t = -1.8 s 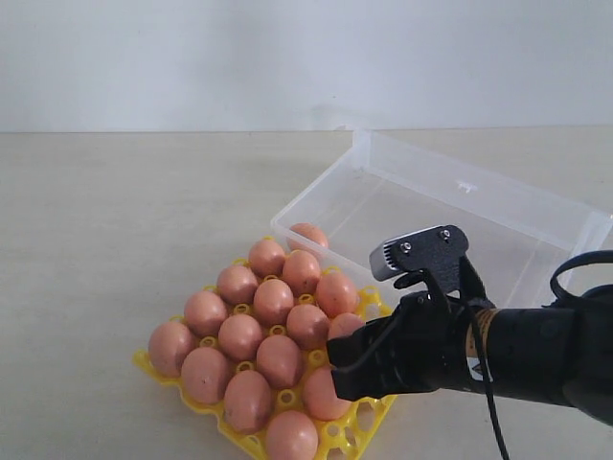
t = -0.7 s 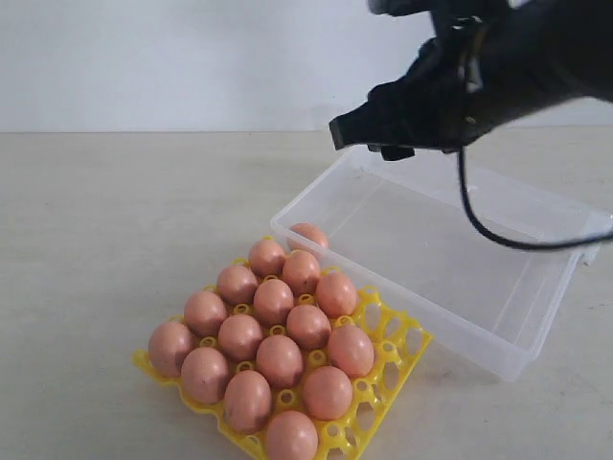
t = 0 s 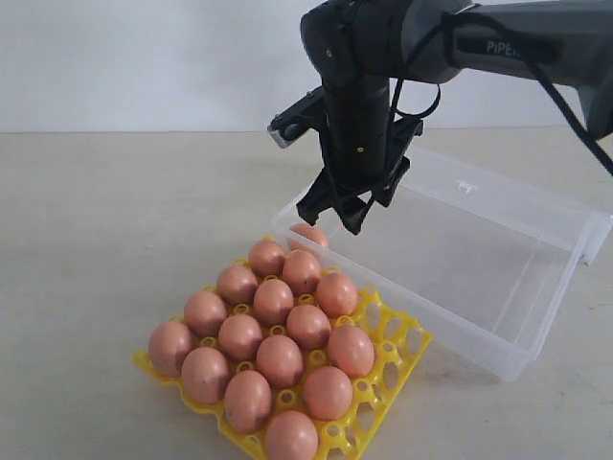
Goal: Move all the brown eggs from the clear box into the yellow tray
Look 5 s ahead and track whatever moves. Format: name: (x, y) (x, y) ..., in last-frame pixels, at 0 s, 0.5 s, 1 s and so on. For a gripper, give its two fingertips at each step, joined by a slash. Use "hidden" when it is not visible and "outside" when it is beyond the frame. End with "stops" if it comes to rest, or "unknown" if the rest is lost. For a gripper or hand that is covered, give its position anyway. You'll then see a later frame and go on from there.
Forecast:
brown egg: (307, 241) (307, 241) (307, 241) (311, 240) (319, 235) (334, 203) (396, 202) (420, 198) (406, 193) (394, 207) (382, 221)
robot's right gripper: (351, 227)/(379, 203) (325, 224)/(363, 196) (307, 207)/(348, 185) (297, 224)/(332, 199) (304, 248)/(325, 233) (311, 212)/(339, 203) (380, 195)/(417, 192) (394, 207)/(434, 204) (387, 113)/(424, 113) (446, 45)/(463, 55) (368, 210)/(379, 206)

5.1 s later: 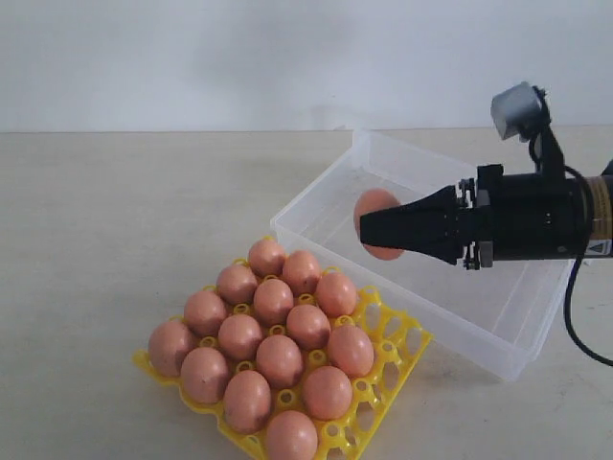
brown egg: (379, 224) (359, 285) (361, 292) (362, 294) (363, 297) (368, 316) (372, 328) stops
brown egg: (351, 351) (351, 351) (350, 352) (350, 352) (350, 353) (346, 359) stops
clear plastic box: (442, 249) (442, 249) (443, 247) (443, 245) (443, 244) (446, 240) stops
robot's right gripper: (363, 225)/(373, 224) (345, 298)/(356, 284) (347, 308)/(363, 291) (349, 312)/(366, 294) (349, 318)/(365, 299) (346, 327)/(367, 298) (347, 329)/(372, 296) (372, 161)/(385, 148) (533, 21)/(534, 21) outside outside

